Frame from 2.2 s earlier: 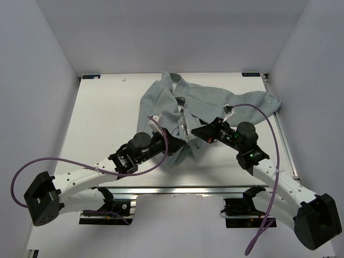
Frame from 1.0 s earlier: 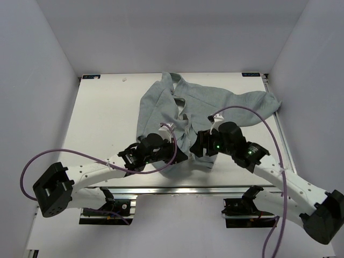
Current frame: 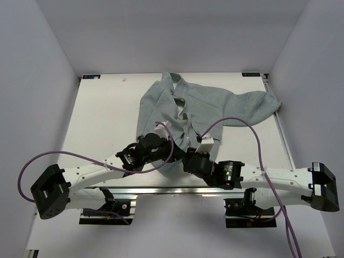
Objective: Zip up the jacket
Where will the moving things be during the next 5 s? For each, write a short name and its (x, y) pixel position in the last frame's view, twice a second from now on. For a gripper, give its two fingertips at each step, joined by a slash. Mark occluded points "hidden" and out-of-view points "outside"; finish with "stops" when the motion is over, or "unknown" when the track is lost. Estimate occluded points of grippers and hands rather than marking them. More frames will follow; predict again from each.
robot's left gripper: (186, 154)/(186, 154) (187, 153)/(187, 153) (187, 153)/(187, 153) (187, 155)/(187, 155) (184, 158)/(184, 158) (184, 160)/(184, 160) (181, 160)/(181, 160) (176, 154)/(179, 155) (166, 141)/(181, 151) (175, 135)/(188, 151) (181, 131)/(189, 140)
robot's right gripper: (183, 159)/(191, 159) (185, 157)/(191, 157) (188, 155)/(188, 155) (190, 159)/(190, 159) (192, 164)/(192, 164) (192, 158)/(192, 158) (189, 152)/(189, 152) (191, 151)/(191, 151) (196, 146)/(196, 146) (195, 141)/(195, 141) (194, 140)/(194, 140)

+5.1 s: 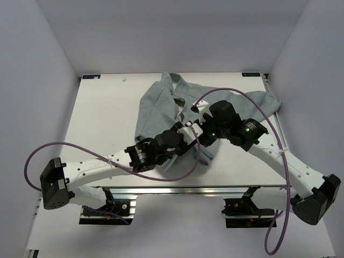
grey zip jacket: (191, 116) (191, 116) (191, 114) (191, 114) (191, 112) (192, 114) (192, 116) (192, 116) (187, 118) (169, 126) (169, 126)
robot's left gripper: (182, 130)/(190, 140) (189, 135)/(189, 136) (184, 138)/(184, 139) (174, 147)/(174, 147) (165, 172)/(165, 173) (152, 160)/(169, 160) (145, 144)/(161, 139) (151, 136)/(158, 134) (124, 118)/(124, 118) (99, 128)/(114, 117) (131, 115)/(147, 109)
robot's right gripper: (194, 140)/(194, 140) (193, 138)/(193, 138) (188, 132)/(188, 132) (182, 120)/(182, 120) (204, 92)/(204, 92) (190, 135)/(190, 135) (191, 148)/(191, 148) (188, 143)/(188, 143) (178, 146)/(178, 146) (168, 153)/(168, 153) (167, 158)/(167, 158)

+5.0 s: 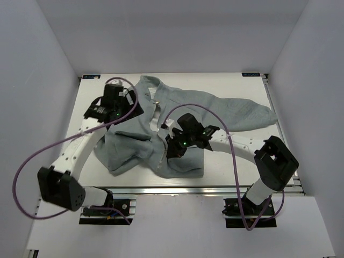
robot's left gripper: (126, 118)/(142, 111) (158, 116)/(173, 116) (158, 112)/(166, 113) (175, 104)/(175, 104) (186, 88)/(186, 88) (174, 108)/(187, 109) (148, 103)/(165, 102) (146, 140)/(159, 148) (152, 131)/(167, 141) (159, 130)/(175, 142) (169, 124)/(182, 135)
robot's right gripper: (167, 157)/(167, 157) (169, 159)/(169, 159) (169, 159)/(169, 159) (170, 158)/(170, 158) (170, 158)/(170, 158) (171, 155)/(171, 155) (171, 148)/(171, 148) (170, 138)/(170, 138) (175, 120)/(175, 120) (178, 123)/(178, 123) (177, 123)/(177, 123)

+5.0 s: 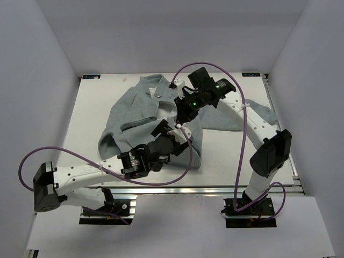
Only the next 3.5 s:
grey zip jacket: (170, 122) (170, 122) (170, 123) (171, 125) (172, 130) (170, 133) stops
robot's left gripper: (167, 124)/(181, 136) (176, 129)/(176, 129) (172, 140)/(172, 140) (178, 156)/(178, 156) (174, 151)/(174, 151) (175, 170)/(188, 180) (136, 129)/(153, 122) (101, 113)/(115, 101)
robot's right gripper: (177, 123)/(177, 123) (178, 124)/(178, 124) (179, 120)/(179, 120) (168, 92)/(168, 92) (163, 69)/(163, 69) (171, 76)/(183, 67) (204, 79)/(220, 77) (217, 105)/(233, 107)

